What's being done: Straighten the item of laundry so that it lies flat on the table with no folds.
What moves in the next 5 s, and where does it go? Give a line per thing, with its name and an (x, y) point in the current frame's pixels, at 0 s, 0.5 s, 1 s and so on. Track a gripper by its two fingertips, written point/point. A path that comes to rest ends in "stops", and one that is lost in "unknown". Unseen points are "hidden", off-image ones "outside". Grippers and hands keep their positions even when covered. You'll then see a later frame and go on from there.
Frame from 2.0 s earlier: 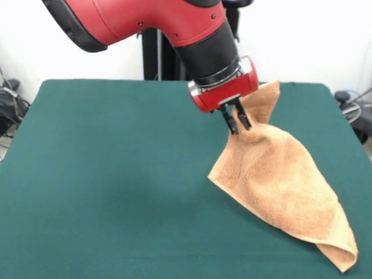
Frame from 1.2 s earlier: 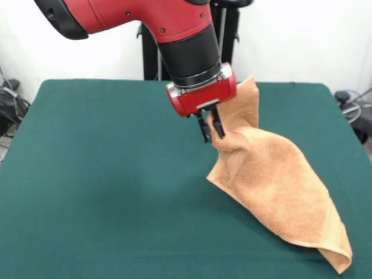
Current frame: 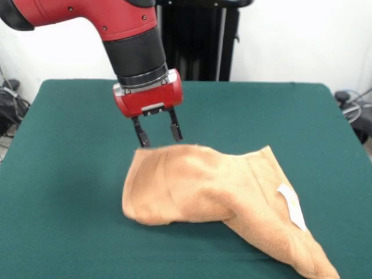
gripper: (179, 141)/(156, 147) (183, 144)/(161, 151) (190, 146)/(169, 153) (225, 150)/(204, 158) (269, 151)/(250, 159) (262, 158)/(243, 165) (233, 158)/(214, 164) (209, 160)/(188, 164) (204, 172)/(184, 175) (205, 181)/(186, 184) (205, 182)/(190, 184)

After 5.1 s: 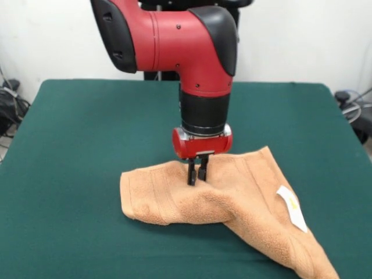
orange towel: (234, 204) (231, 203) (222, 198) (195, 174) (178, 154) (175, 142) (177, 138) (179, 141) stops
gripper: (199, 184)/(199, 184) (199, 184)/(198, 184) (190, 171)/(190, 171) (164, 134)/(164, 134) (159, 103)/(159, 103) (162, 88)/(162, 88) (170, 84)/(170, 84) (182, 84)/(179, 84) (193, 83)/(176, 86) (198, 76)/(181, 78) (201, 36)/(182, 35)

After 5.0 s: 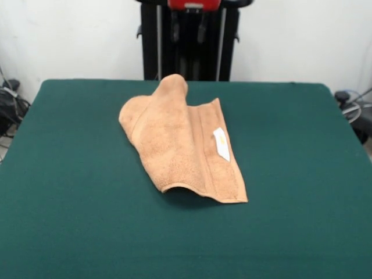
orange towel: (180, 143) (180, 143) (180, 143) (180, 143) (180, 143) (180, 143) (181, 144) (181, 144) (182, 145) (183, 145) (188, 145)
gripper: (200, 38)/(181, 37) (220, 34)/(202, 33) (238, 78)/(221, 78) (226, 105)/(209, 106) (214, 108)/(197, 110) (218, 119)/(202, 121) (219, 127)/(203, 129) (218, 128)/(208, 130) (214, 130)/(214, 130) (214, 129)/(214, 129) (229, 130)/(229, 130)

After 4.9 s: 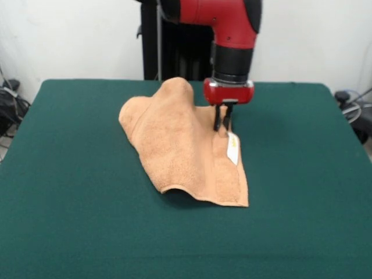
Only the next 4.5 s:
orange towel: (185, 145) (197, 145) (208, 142) (235, 135) (266, 127) (279, 126) stops
gripper: (222, 130)/(222, 130) (246, 129)/(246, 129) (256, 127)/(256, 127) (278, 119)/(278, 119) (317, 104)/(317, 104) (339, 97)/(329, 99) (337, 96)/(320, 99) (336, 92)/(318, 95) (309, 73)/(291, 73) (297, 71)/(277, 70)

